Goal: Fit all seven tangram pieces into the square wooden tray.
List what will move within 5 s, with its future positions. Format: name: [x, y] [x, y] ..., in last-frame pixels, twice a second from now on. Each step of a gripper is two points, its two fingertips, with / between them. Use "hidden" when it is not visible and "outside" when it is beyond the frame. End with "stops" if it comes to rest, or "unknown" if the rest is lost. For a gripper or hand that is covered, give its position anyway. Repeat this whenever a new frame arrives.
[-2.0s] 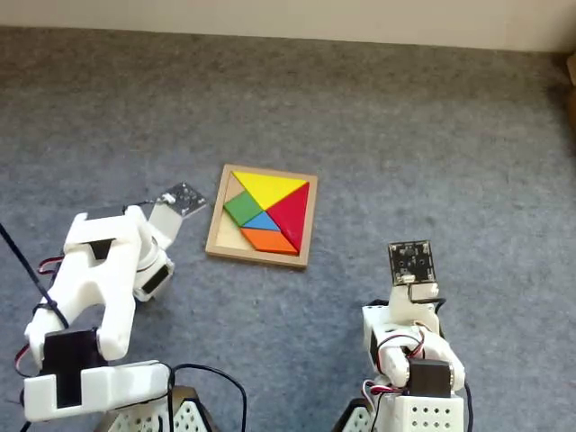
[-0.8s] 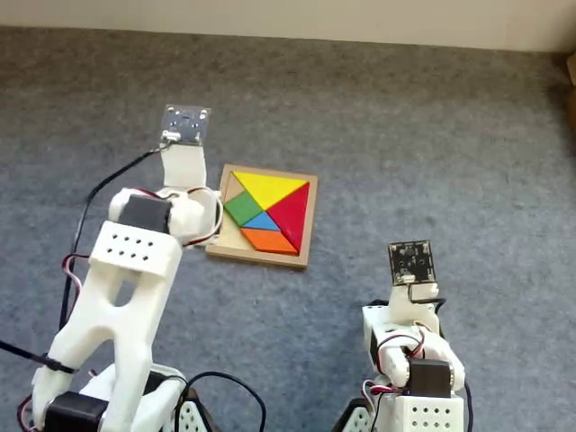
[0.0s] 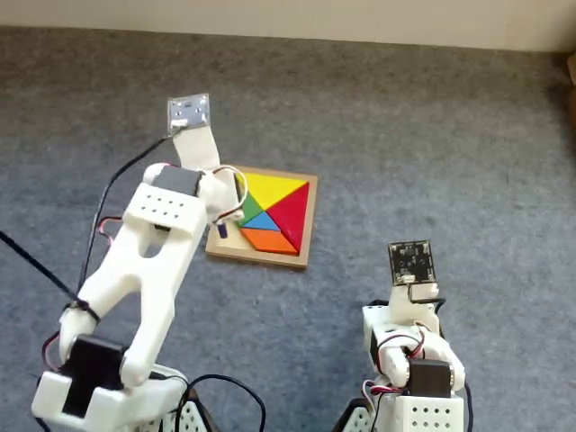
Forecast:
purple triangle tangram piece: [220, 221] [231, 239] [229, 240] [219, 242] [222, 243] [227, 238] [232, 233] stops
left gripper: [222, 215]/[212, 218] [234, 228]/[223, 231] [231, 229]/[221, 233] [222, 230]/[210, 235] [225, 232]/[214, 236] [230, 229]/[219, 234] [235, 226]/[225, 231] [240, 224]/[229, 230] [242, 225]/[226, 235] [243, 225]/[224, 239] [244, 226]/[221, 242]

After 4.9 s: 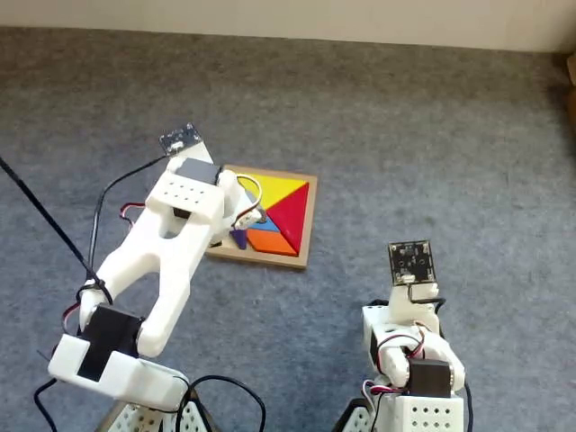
left gripper: [245, 226]/[221, 243] [241, 225]/[219, 237] [239, 224]/[218, 232] [244, 224]/[223, 231] [249, 223]/[228, 231] [248, 229]/[227, 236] [245, 235]/[226, 244] [242, 236]/[225, 244] [233, 226]/[220, 233] [218, 220]/[209, 226] [208, 219]/[201, 223]

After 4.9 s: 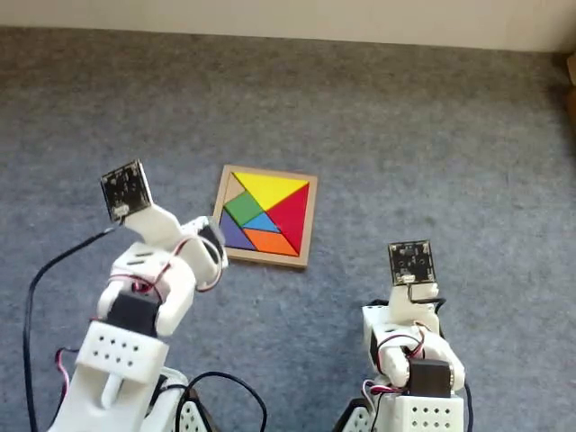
left gripper: [209, 219]/[202, 223] [204, 221]/[199, 222] [205, 227]/[201, 227] [178, 256]/[173, 256] [164, 282]/[158, 282] stops

